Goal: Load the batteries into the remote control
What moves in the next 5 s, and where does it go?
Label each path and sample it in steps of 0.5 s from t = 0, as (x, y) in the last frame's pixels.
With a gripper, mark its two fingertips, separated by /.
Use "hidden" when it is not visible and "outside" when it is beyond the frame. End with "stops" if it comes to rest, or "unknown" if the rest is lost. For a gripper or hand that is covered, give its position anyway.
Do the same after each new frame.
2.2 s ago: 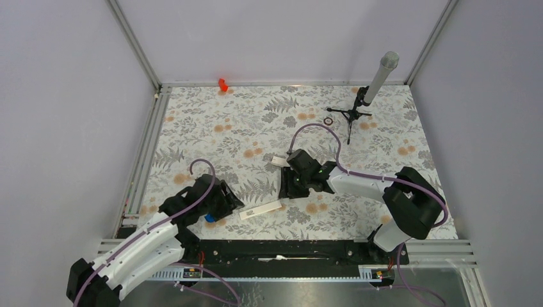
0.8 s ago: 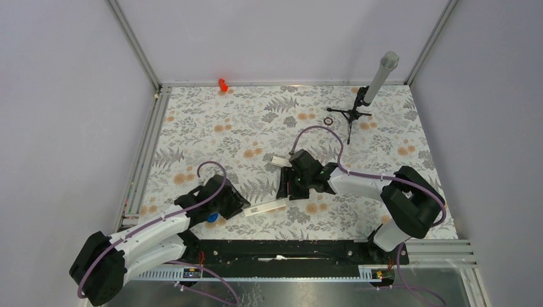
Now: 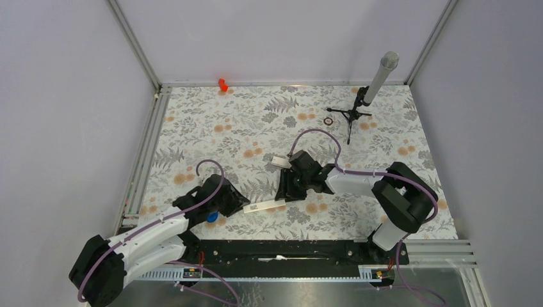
white remote control cover: (264, 205) (271, 195) (278, 183) (287, 171) (289, 170) (289, 171) (288, 173) (287, 174) (287, 172) (287, 168) (286, 167)
robot's left gripper: (243, 206)/(249, 201) (251, 194)/(257, 190) (259, 187)/(265, 183) (270, 174)/(275, 170) (272, 169)/(278, 164) (269, 170)/(279, 162) (262, 180)/(274, 171) (263, 180)/(273, 172) (263, 180)/(273, 172) (264, 181)/(274, 172) (269, 172)/(275, 164)
robot's right gripper: (276, 199)/(285, 200) (282, 191)/(292, 192) (288, 173)/(298, 174) (297, 158)/(307, 160) (299, 157)/(310, 158) (298, 158)/(312, 159) (295, 157)/(313, 158) (299, 164)/(310, 163) (304, 163)/(313, 163) stops

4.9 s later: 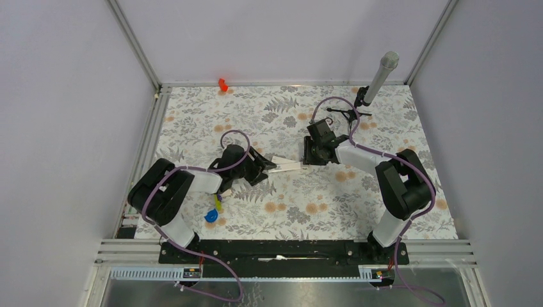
white remote control cover: (286, 167) (286, 167) (288, 160) (289, 149) (286, 143) (282, 140) (280, 138) (280, 136) (279, 136) (288, 148) (290, 159)
robot's left gripper: (268, 175)/(275, 165) (273, 168)/(275, 165) (276, 159)/(277, 159) (273, 141)/(273, 140) (270, 138)/(270, 138) (264, 133)/(264, 132) (262, 130)/(262, 130) (262, 129)/(262, 128) (261, 132)/(262, 130) (252, 144)/(265, 134) (258, 155)/(269, 148)
robot's right gripper: (304, 162)/(312, 163) (304, 162)/(311, 163) (302, 157)/(318, 159) (300, 139)/(315, 143) (296, 141)/(302, 143) (293, 140)/(302, 144) (294, 140)/(304, 146) (291, 135)/(296, 140) (291, 138)/(291, 138) (296, 148)/(296, 148) (295, 158)/(295, 158)

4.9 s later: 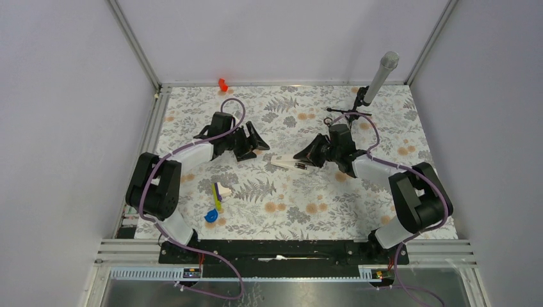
robot's left gripper: (257, 156)/(269, 147) (261, 158)/(270, 151) (262, 159)/(271, 153) (262, 160)/(272, 154) (263, 159)/(272, 153) (263, 159)/(273, 153) (263, 159)/(273, 153) (263, 160)/(273, 154) (266, 160)/(276, 154) (268, 162)/(278, 156) (272, 162)/(280, 158)
robot's right gripper: (295, 157)/(295, 157) (297, 159)/(297, 159) (298, 156)/(298, 156) (299, 157)/(299, 157) (301, 158)/(301, 158) (300, 156)/(300, 156) (301, 158)/(301, 158) (302, 158)/(302, 158) (303, 162)/(303, 162) stops

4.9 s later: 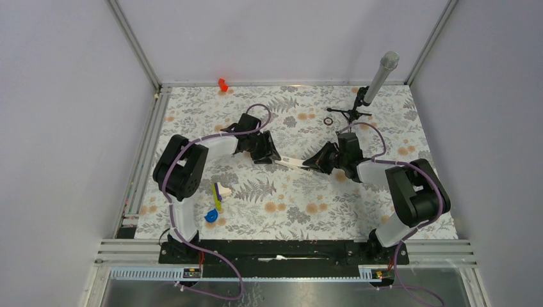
white remote body with battery compartment: (293, 165) (293, 165) (294, 165) (295, 165) (295, 165) (295, 165) (294, 160) (294, 157) stops
robot's left gripper: (271, 162)/(280, 158) (275, 161)/(281, 159) (277, 161)/(281, 160) (277, 161)/(281, 160) (277, 161)/(281, 160) (277, 160)/(280, 159) (275, 157)/(277, 156) (275, 157)/(278, 156) (276, 157)/(278, 156) (274, 157)/(276, 155) (254, 156)/(269, 149)
robot's right gripper: (305, 164)/(305, 164) (305, 165)/(305, 165) (305, 165)/(311, 170) (312, 166)/(319, 172) (314, 169)/(315, 169) (313, 167)/(314, 168) (310, 162)/(312, 164) (311, 155)/(313, 156) (309, 152)/(311, 153) (308, 148)/(311, 150) (306, 152)/(318, 155)

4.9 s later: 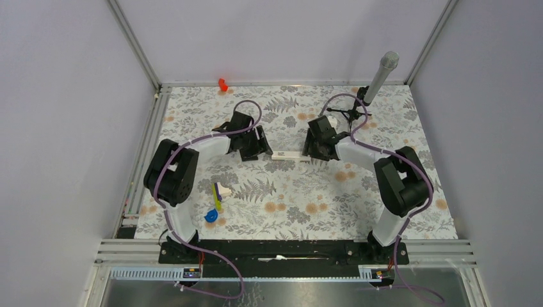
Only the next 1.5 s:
robot's left gripper: (258, 158)/(271, 152) (230, 127)/(252, 121) (188, 138)/(214, 133) unknown
robot's right gripper: (305, 153)/(317, 156) (318, 129)/(341, 134) (388, 135)/(414, 150) unknown

